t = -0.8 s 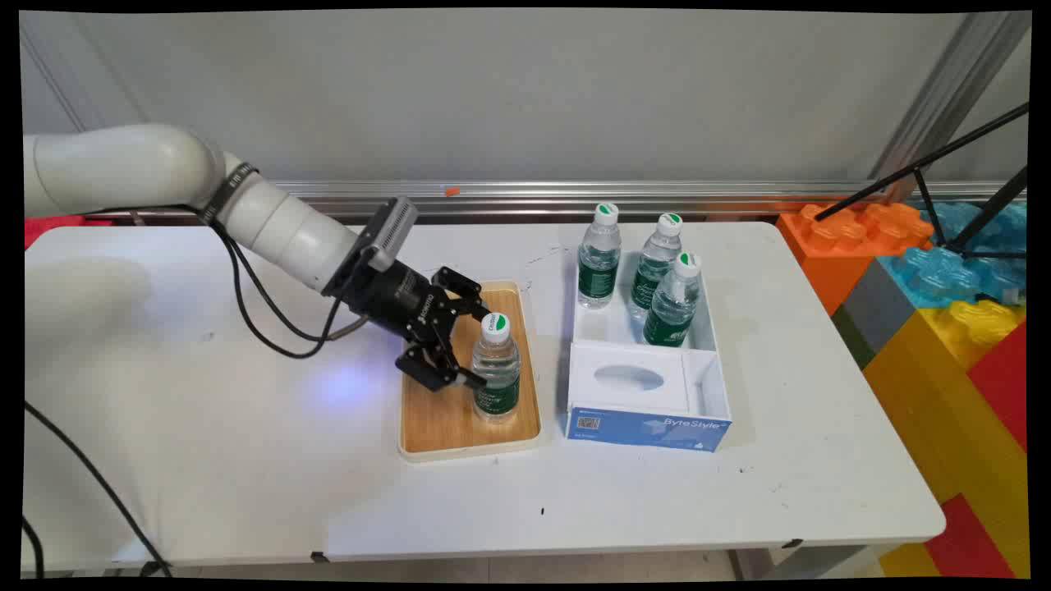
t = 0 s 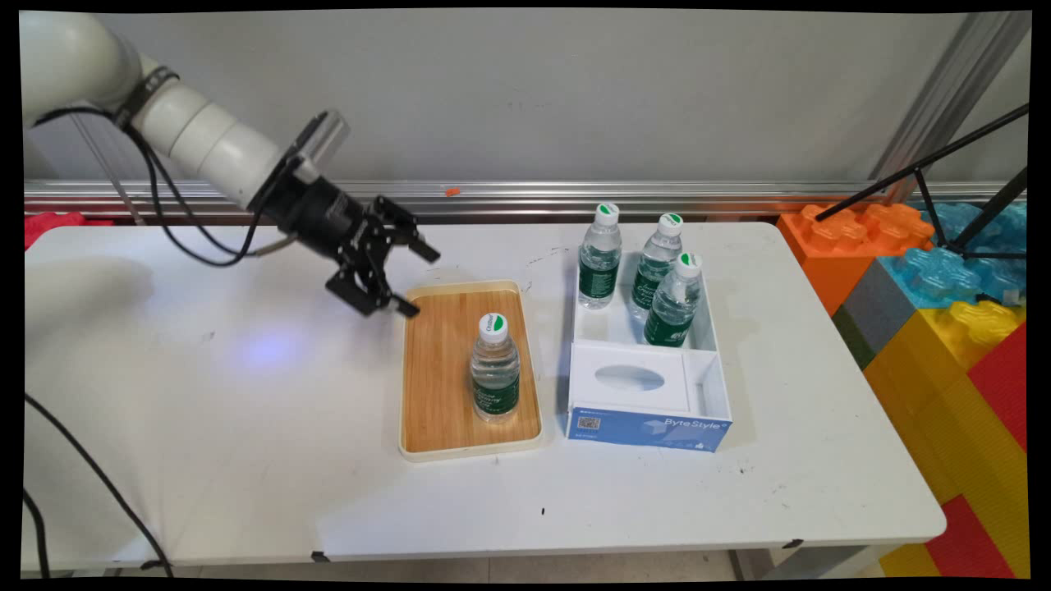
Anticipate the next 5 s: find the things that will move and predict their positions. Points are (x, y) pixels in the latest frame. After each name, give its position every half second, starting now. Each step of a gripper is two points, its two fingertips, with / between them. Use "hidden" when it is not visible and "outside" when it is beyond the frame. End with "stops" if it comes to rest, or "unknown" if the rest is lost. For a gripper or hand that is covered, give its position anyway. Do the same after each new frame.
water bottle with green label: (599, 259) (599, 259) (599, 259) (599, 259) (599, 259) (599, 259) (599, 245) (569, 212) (508, 211) (477, 243) (477, 270)
gripper: (415, 312)/(437, 258) (455, 260)/(468, 208) (505, 242)/(511, 194) (555, 251)/(556, 207) (590, 260)/(589, 219) (618, 260)/(612, 228) (619, 244)/(614, 221) (589, 211)/(587, 188) (529, 210)/(528, 186) (495, 243)/(495, 218) (493, 275)/(493, 245)

